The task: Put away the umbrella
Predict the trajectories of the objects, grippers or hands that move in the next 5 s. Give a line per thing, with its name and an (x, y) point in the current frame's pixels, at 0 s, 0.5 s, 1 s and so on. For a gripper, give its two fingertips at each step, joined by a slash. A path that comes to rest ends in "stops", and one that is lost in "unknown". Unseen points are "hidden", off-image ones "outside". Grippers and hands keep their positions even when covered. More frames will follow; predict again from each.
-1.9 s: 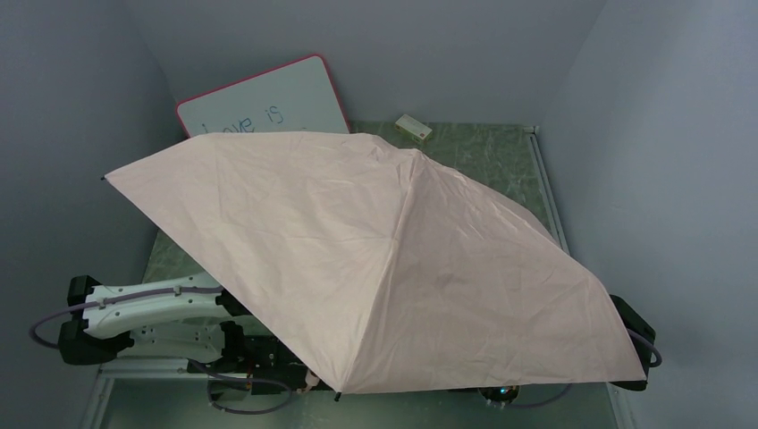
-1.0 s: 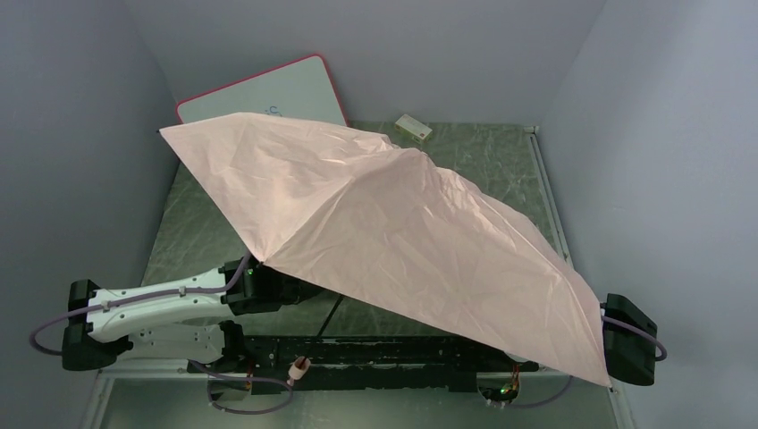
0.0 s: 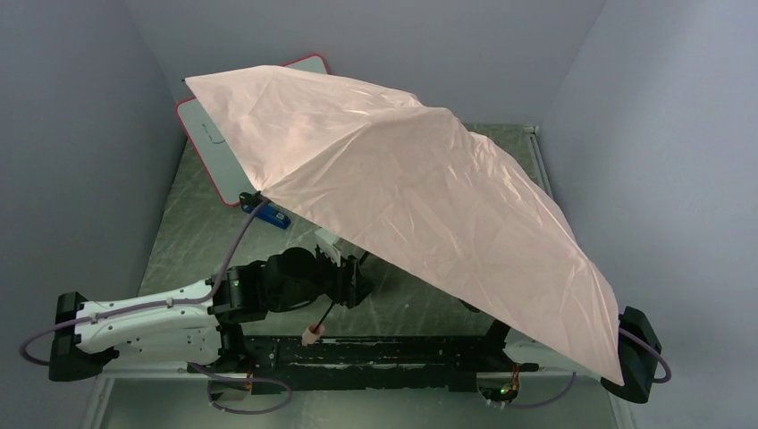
pink umbrella with black lining: (400, 199) (407, 199) (433, 176) (432, 178) (420, 196) (421, 214) (435, 222) stops
robot's left gripper: (363, 270)/(378, 283) (371, 286)/(371, 287) (369, 282)/(370, 282) (366, 276)/(366, 276) (365, 266)/(365, 266) (360, 279)/(361, 280) (365, 266)/(382, 278) (356, 286)/(372, 298) (358, 302)/(370, 312) (359, 315)/(360, 316) (359, 314)/(360, 314)
robot's right gripper: (422, 160)/(424, 161) (426, 156)/(428, 157) (416, 172)/(417, 173) (413, 179)/(415, 181) (384, 209)/(386, 211) (388, 227)/(389, 230) (410, 238)/(412, 242) stops

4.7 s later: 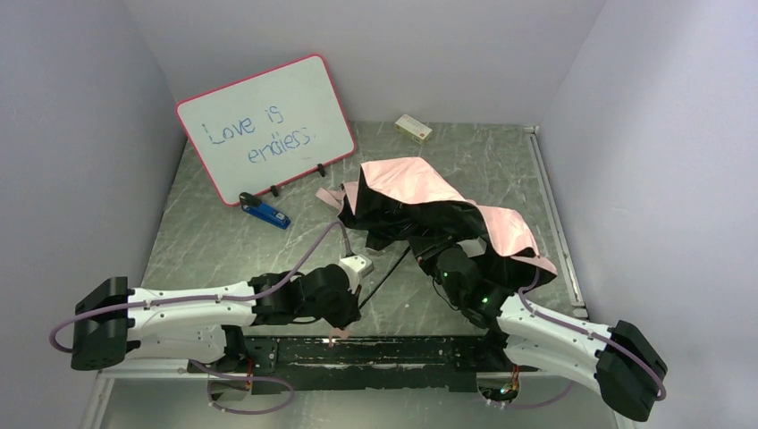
pink umbrella with black lining: (436, 223) (436, 216) (436, 208) (423, 208) (389, 219) (400, 237) (412, 243) (416, 238) (404, 231) (395, 230) (403, 239)
robot's left gripper: (360, 314)/(360, 315) (361, 310)/(361, 310) (373, 311)/(374, 311) (368, 295)/(368, 295) (338, 266)/(338, 267) (355, 286)/(355, 287) (363, 282)/(363, 282) (362, 271)/(363, 271) (363, 266)/(363, 266) (357, 261)/(357, 261) (357, 262)/(357, 262)
robot's right gripper: (411, 238)/(414, 241) (406, 239)/(410, 242) (412, 241)/(416, 244) (399, 213)/(402, 216) (348, 235)/(350, 239) (367, 262)/(369, 266) (379, 262)/(388, 275) (393, 270)/(407, 281) (406, 277)/(423, 281) (437, 249)/(457, 252) (432, 196)/(461, 199)

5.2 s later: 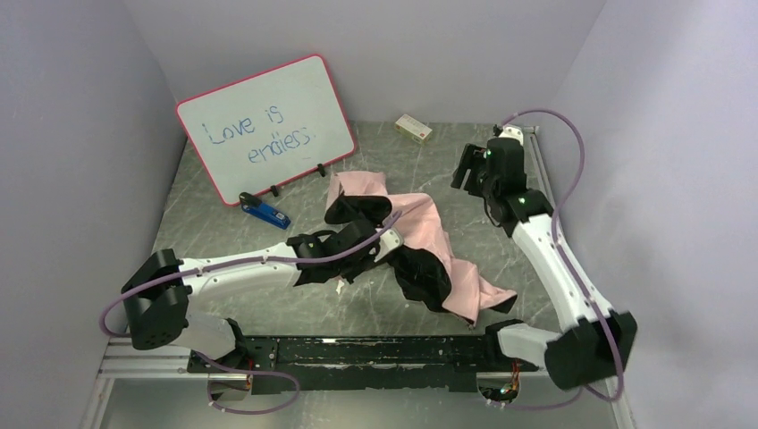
pink umbrella with black lining: (411, 245) (414, 255) (415, 257) (415, 257) (409, 260) (395, 267) (394, 273) (394, 273) (393, 271) (392, 268) (381, 269)
robot's left gripper: (360, 262)/(360, 262) (370, 252)/(376, 271) (343, 253)/(347, 255) (323, 291)/(323, 291) (344, 276)/(345, 276) (349, 265)/(349, 265) (354, 250)/(354, 251) (323, 233)/(327, 234) (341, 277)/(341, 277) (352, 270)/(353, 270) (347, 252)/(347, 252)
robot's right gripper: (455, 174)/(480, 180) (452, 193)/(476, 200) (457, 215)/(473, 220) (459, 235)/(461, 235) (425, 252)/(426, 252) (413, 255)/(415, 255) (411, 266)/(420, 266) (427, 247)/(440, 248) (421, 263)/(432, 263) (412, 268)/(422, 268) (404, 270)/(415, 269)

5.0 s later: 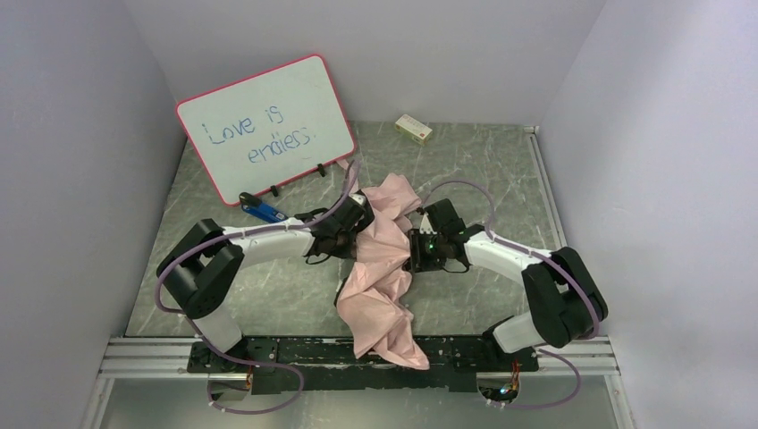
pink umbrella with black lining: (380, 269) (381, 254) (381, 254) (381, 254) (381, 254) (381, 253) (380, 250) (375, 246) (375, 246) (375, 252) (376, 254)
robot's left gripper: (347, 251)/(347, 251) (343, 234)/(343, 234) (325, 220)/(328, 221) (308, 228)/(322, 233) (300, 227)/(326, 235) (300, 228)/(327, 236) (300, 228)/(327, 237) (305, 231)/(329, 239) (306, 217)/(329, 226) (333, 200)/(352, 222) (371, 201)/(378, 229)
robot's right gripper: (403, 269)/(413, 269) (405, 246)/(417, 247) (416, 220)/(441, 216) (381, 221)/(396, 197) (391, 248)/(392, 219) (390, 262)/(387, 235) (389, 257)/(387, 240) (385, 249)/(385, 241) (384, 253)/(385, 245) (386, 263)/(386, 256) (386, 267)/(385, 259)

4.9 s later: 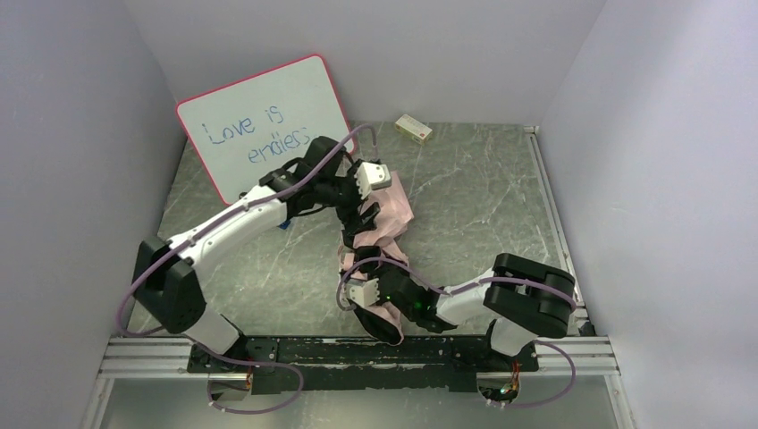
pink umbrella with black lining: (375, 254) (377, 256) (377, 259) (378, 261) (379, 263) (378, 262) (374, 257) (375, 258) (374, 265) stops
robot's left gripper: (368, 199)/(377, 228) (364, 244)/(366, 268) (366, 256)/(368, 280) (369, 265)/(370, 275) (369, 262)/(370, 273) (369, 258)/(369, 269) (362, 251)/(362, 263) (362, 248)/(362, 260) (363, 248)/(363, 260) (364, 249)/(363, 261) (356, 234)/(359, 264)
robot's right gripper: (386, 267)/(386, 259) (385, 268)/(385, 261) (384, 270)/(384, 262) (385, 273)/(385, 263) (384, 280)/(387, 260) (395, 264)/(409, 242) (422, 219)/(450, 209) (394, 200)/(416, 185) (385, 237)/(400, 217) (377, 260)/(391, 238) (381, 272)/(393, 250)

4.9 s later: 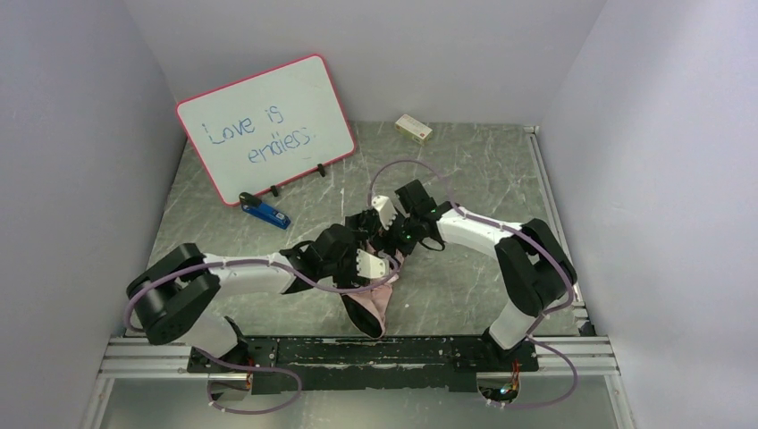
pink umbrella with black lining: (372, 270) (371, 270) (371, 269) (371, 278) (371, 289) (371, 294) (371, 296) (372, 298) (373, 300) (375, 303) (377, 306)
robot's left gripper: (356, 238)/(357, 267) (347, 225)/(355, 256) (322, 223)/(342, 251) (318, 224)/(343, 251) (324, 214)/(349, 242) (336, 217)/(359, 246) (352, 242)/(364, 272) (364, 262)/(369, 291) (368, 270)/(371, 298) (373, 281)/(374, 292) (373, 280)/(373, 290)
robot's right gripper: (380, 268)/(393, 246) (381, 272)/(392, 251) (385, 267)/(388, 259) (383, 273)/(385, 263) (386, 280)/(387, 270) (386, 278)/(387, 269) (387, 277)/(387, 269) (387, 279)/(387, 271) (387, 277)/(387, 269) (390, 279)/(390, 265) (394, 292)/(394, 270)

